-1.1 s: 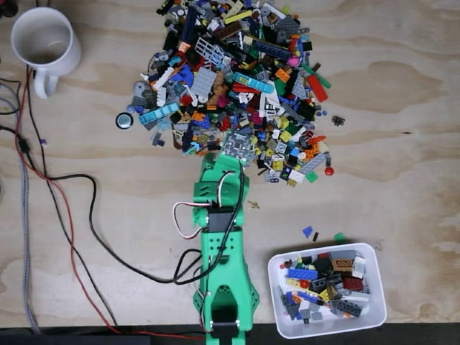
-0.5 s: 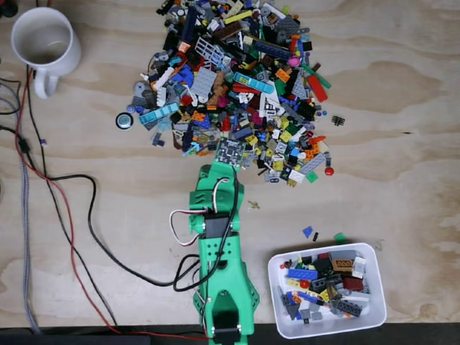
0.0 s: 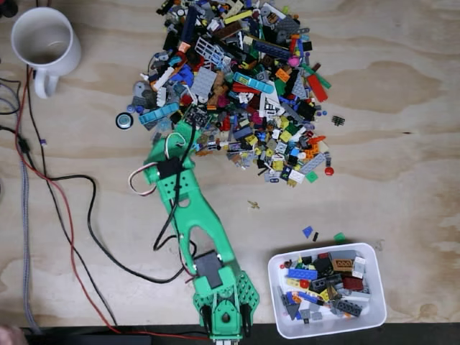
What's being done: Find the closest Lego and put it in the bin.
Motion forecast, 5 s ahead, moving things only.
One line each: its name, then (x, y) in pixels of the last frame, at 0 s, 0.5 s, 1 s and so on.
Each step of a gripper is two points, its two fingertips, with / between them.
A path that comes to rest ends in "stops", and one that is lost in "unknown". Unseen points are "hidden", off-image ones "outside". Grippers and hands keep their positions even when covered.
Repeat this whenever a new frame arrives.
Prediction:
long turquoise Lego brick: (159, 114) hidden hidden hidden hidden hidden hidden hidden hidden hidden (351, 294)
gripper: (172, 155)/(180, 163) (153, 136)/(160, 146) (149, 128)/(156, 137) (146, 121)/(154, 132) (151, 118)/(155, 124) (157, 129)/(161, 135) (215, 152)/(219, 158) (324, 231)/(325, 238) (332, 281)/(332, 290) (337, 235)/(340, 246) (244, 178)/(254, 183)

